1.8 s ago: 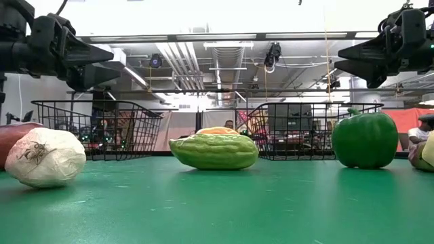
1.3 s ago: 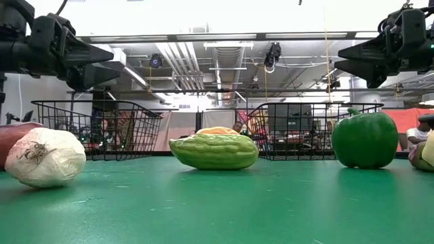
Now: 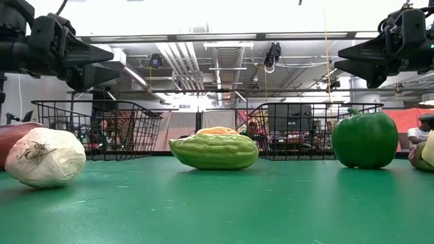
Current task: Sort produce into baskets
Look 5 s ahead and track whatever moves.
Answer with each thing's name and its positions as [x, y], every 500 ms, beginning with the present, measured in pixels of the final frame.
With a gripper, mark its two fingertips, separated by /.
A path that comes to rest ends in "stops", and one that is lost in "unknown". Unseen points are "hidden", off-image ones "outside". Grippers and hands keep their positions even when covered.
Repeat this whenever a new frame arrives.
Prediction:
robot's left gripper: [120, 73]/[113, 57] [120, 73]/[114, 58] [119, 60]/[114, 29] [119, 61]/[114, 28] [121, 53]/[113, 18] [147, 20]/outside [158, 22]/outside [193, 83]/[188, 72] [206, 129]/[203, 141] [196, 142]/[192, 158] [195, 159]/[193, 172]
robot's right gripper: [337, 64]/[334, 72] [337, 64]/[334, 72] [337, 56]/[334, 70] stops

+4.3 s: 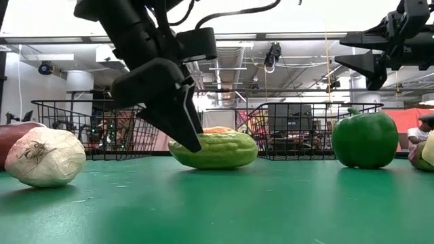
light green bitter gourd: [214, 151] [215, 151] [225, 137] [250, 101] [275, 65] [286, 87] [293, 123] [285, 143] [285, 147] stops
robot's left gripper: [201, 136]/[197, 150] [195, 156]/[192, 172] [194, 162]/[193, 169] [203, 118]/[203, 119] [263, 66]/[266, 66] [277, 95]/[280, 96] [279, 102]/[283, 104] [266, 96]/[270, 97] [241, 51]/[243, 46] [194, 9]/outside [166, 8]/outside
robot's right gripper: [338, 52]/[334, 66] [338, 53]/[334, 67] [338, 54]/[334, 67] [338, 53]/[334, 67] [338, 24]/[334, 40] [328, 31]/[326, 44] [328, 31]/[326, 44] [324, 27]/[324, 43] [334, 56]/[336, 68] [349, 64]/[354, 78] [349, 84]/[358, 88]

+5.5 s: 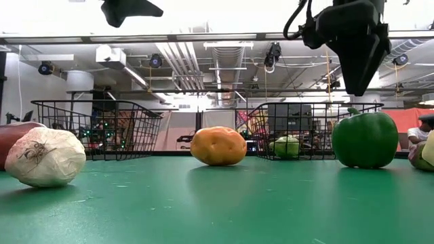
green bell pepper: [365, 140] [365, 140] [347, 131] [330, 123] [260, 132] [216, 142] stops
robot's left gripper: [162, 11]/outside [163, 9]/outside [163, 10]/outside [162, 15]/outside [164, 11]/outside [157, 27]/[154, 9] [162, 72]/[159, 60] [182, 95]/[183, 93] [190, 112]/[193, 114] [191, 118]/[193, 119] [190, 127]/[191, 129]
robot's right gripper: [351, 96]/[358, 98] [356, 117]/[363, 117] [356, 120]/[358, 120] [349, 101]/[350, 102] [291, 44]/[291, 44] [277, 57]/[277, 57] [260, 67]/[259, 71] [263, 133]/[268, 138] [236, 150]/[247, 152] [227, 154]/[240, 156] [228, 152]/[235, 152]

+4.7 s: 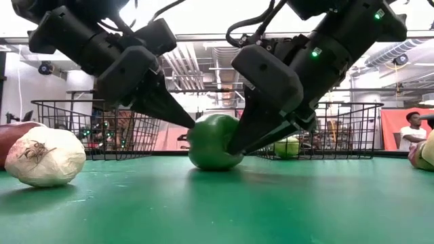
green bell pepper: [216, 142] [217, 142] [231, 101] [245, 60] [285, 71] [317, 110] [323, 127] [323, 135] [322, 141] stops
robot's left gripper: [190, 123]/[192, 125] [190, 127]/[191, 129] [198, 111]/[199, 112] [199, 76]/[199, 73] [193, 37]/[193, 27] [193, 39]/[193, 31] [180, 35]/[182, 30] outside outside outside [134, 37]/[126, 20]
robot's right gripper: [227, 152]/[238, 153] [233, 155]/[235, 155] [248, 152]/[249, 152] [270, 88]/[270, 88] [298, 65]/[299, 65] [334, 105]/[334, 105] [337, 117]/[337, 117] [335, 122]/[335, 122] [335, 126]/[336, 126] [329, 120]/[329, 120] [309, 79]/[313, 79]

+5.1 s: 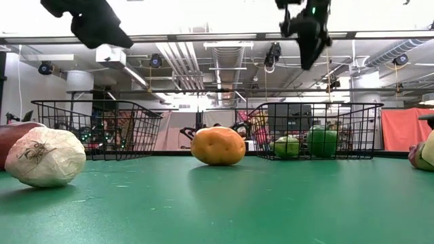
dark red sweet potato: [15, 146] [15, 146] [15, 146] [15, 146] [15, 146] [16, 145] [18, 143] [23, 130] [53, 107] [98, 78] [126, 79]
robot's left gripper: [130, 43]/[119, 24] [73, 51]/[52, 36] [25, 78]/[27, 78] [18, 107]/[24, 115] [26, 118]/[33, 126] [24, 130]/[31, 139] [27, 140]/[34, 148] [28, 139]/[31, 145] [85, 65]/[88, 64] [119, 41]/[127, 43] [130, 77]/[137, 78]
robot's right gripper: [303, 68]/[307, 69] [280, 26]/[282, 32] [283, 38]/[285, 42] [280, 36]/[281, 40] stops

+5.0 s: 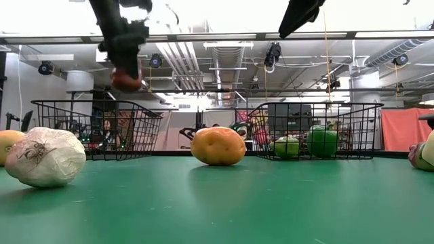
dark red sweet potato: [126, 79] [121, 117] [125, 126] [122, 132] [120, 139] [118, 144] stops
robot's left gripper: [130, 77]/[137, 78] [125, 114]/[133, 117] [127, 123]/[136, 126] [120, 125]/[128, 128] [116, 128]/[124, 132] [117, 128]/[127, 133] [118, 103]/[128, 104] [121, 68]/[130, 60] [121, 60]/[127, 49] [132, 61]/[138, 50] [134, 63]/[140, 53]
robot's right gripper: [280, 34]/[281, 38] [280, 34]/[281, 38] [280, 33]/[281, 38] [280, 33]/[281, 38] [280, 33]/[281, 38] [280, 33]/[281, 38] [279, 33]/[281, 38] [281, 35]/[282, 41] [326, 37]/[321, 44] [381, 41]/[365, 48] outside/[422, 89]

